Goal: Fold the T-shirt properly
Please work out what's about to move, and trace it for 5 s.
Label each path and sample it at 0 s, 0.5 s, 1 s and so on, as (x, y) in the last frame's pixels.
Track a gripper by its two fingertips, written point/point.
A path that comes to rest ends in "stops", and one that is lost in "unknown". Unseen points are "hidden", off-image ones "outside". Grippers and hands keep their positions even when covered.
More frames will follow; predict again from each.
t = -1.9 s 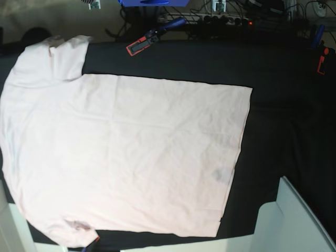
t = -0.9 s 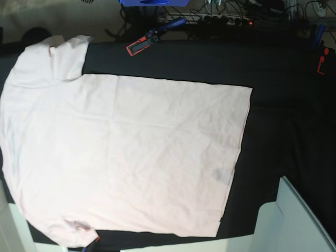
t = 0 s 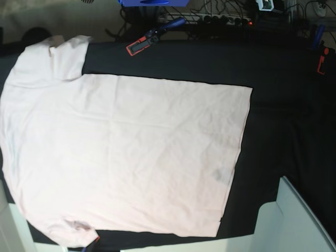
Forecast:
robot's left gripper: (254, 21)/(254, 21) (255, 38)/(255, 38) (256, 69)/(256, 69) (257, 77)/(257, 77) (257, 81)/(257, 81) (256, 84)/(256, 84) (256, 83)/(255, 83) (255, 84)/(255, 84) (256, 87)/(248, 87) (262, 75)/(254, 77) (254, 82)/(243, 85)
robot's right gripper: outside (47, 30)/(45, 30) (23, 65)/(21, 65) (26, 63)/(22, 63) (20, 74)/(5, 70) (11, 69)/outside (15, 73)/(1, 64) (24, 79)/(14, 74) (26, 75)/(24, 74) stops

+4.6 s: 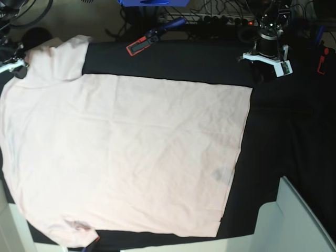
pale pink T-shirt: (113, 149) (113, 149) (113, 149) (113, 149) (115, 147) (116, 145) (118, 142) (119, 137) (117, 136) (116, 140) (113, 145)
robot's left gripper: (261, 76)/(252, 78) (254, 82)/(243, 85) (249, 89)/(237, 92) (240, 96)/(228, 99) (238, 88)/(237, 88) (239, 81)/(238, 82) (241, 74)/(240, 74) (241, 65)/(240, 65) (239, 61)/(238, 61) (256, 81)/(255, 81) (252, 93)/(251, 93)
robot's right gripper: (26, 75)/(26, 74) (26, 75)/(26, 75) (32, 79)/(32, 78) (32, 79)/(32, 79) (32, 79)/(32, 79) (24, 71)/(24, 71) (23, 67)/(23, 67) (22, 61)/(21, 60) (17, 63)/(17, 63) (5, 87)/(5, 87) outside

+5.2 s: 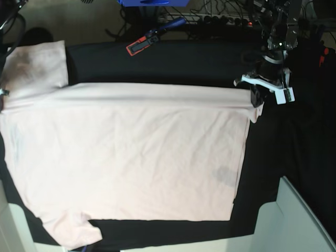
pale pink T-shirt: (112, 146) (112, 154) (111, 158) (111, 162) stops
robot's left gripper: (252, 101)/(251, 101) (251, 104)/(250, 104) (247, 119)/(246, 119) (240, 122)/(239, 123) (241, 124)/(240, 125) (243, 129)/(240, 130) (248, 149)/(241, 152) (244, 127)/(244, 127) (248, 106)/(248, 106) (252, 104)/(252, 104) (252, 104)/(252, 104)
robot's right gripper: outside outside (6, 141)/(6, 140) (15, 147)/(15, 147) (20, 158)/(20, 158) (25, 164)/(13, 161) (25, 152)/(11, 149) (11, 132)/outside (22, 114)/(10, 107) (23, 107)/(11, 100) (15, 104)/(4, 97)

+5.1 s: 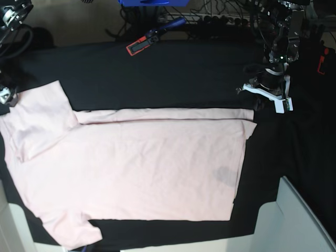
robot's left gripper: (252, 104)/(252, 104) (252, 101)/(252, 101) (252, 101)/(252, 101) (252, 101)/(252, 101) (252, 101)/(252, 101) (252, 100)/(252, 101) (252, 98)/(252, 98) (252, 98)/(252, 98) (252, 95)/(251, 95) stops
robot's right gripper: (16, 104)/(5, 97) (18, 104)/(13, 100) (16, 102)/(16, 102) (23, 128)/(22, 128) (21, 162)/(21, 162) (36, 177)/(35, 177) (46, 195)/(46, 195) (55, 207)/(54, 207) (52, 214)/(51, 214) (56, 222)/(44, 215) (51, 176)/(40, 168)

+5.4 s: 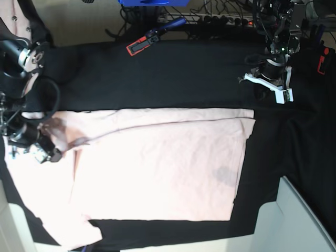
robot's left gripper: (254, 93)/(254, 93) (258, 94)/(258, 94) (258, 94)/(258, 94) (258, 92)/(258, 92) (258, 91)/(258, 91) (258, 91)/(258, 92) (256, 101)/(256, 101) (250, 112)/(236, 116) (235, 108)/(222, 113) (242, 113)/(232, 121) (238, 111)/(230, 120)
robot's right gripper: (59, 159)/(51, 148) (66, 164)/(58, 153) (72, 162)/(67, 156) (77, 161)/(77, 161) (75, 182)/(75, 182) (71, 186)/(67, 178) (60, 180)/(50, 171) (61, 153)/(54, 151) (60, 144)/(52, 141) stops

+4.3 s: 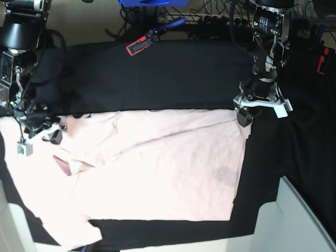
robot's left gripper: (246, 114)/(236, 121) (239, 113)/(230, 121) (241, 114)/(234, 124) (241, 124)/(234, 134) (236, 128)/(236, 128) (237, 141)/(237, 141) (236, 152)/(235, 153) (236, 160)/(236, 161) (235, 153)/(235, 153) stops
robot's right gripper: (60, 141)/(53, 139) (60, 141)/(53, 139) (60, 141)/(53, 139) (60, 141)/(53, 139) (60, 141)/(53, 138) (60, 141)/(53, 138) (60, 139)/(53, 136) (73, 136)/(66, 135) (118, 126)/(118, 126) (142, 137)/(142, 137) (155, 140)/(154, 140)

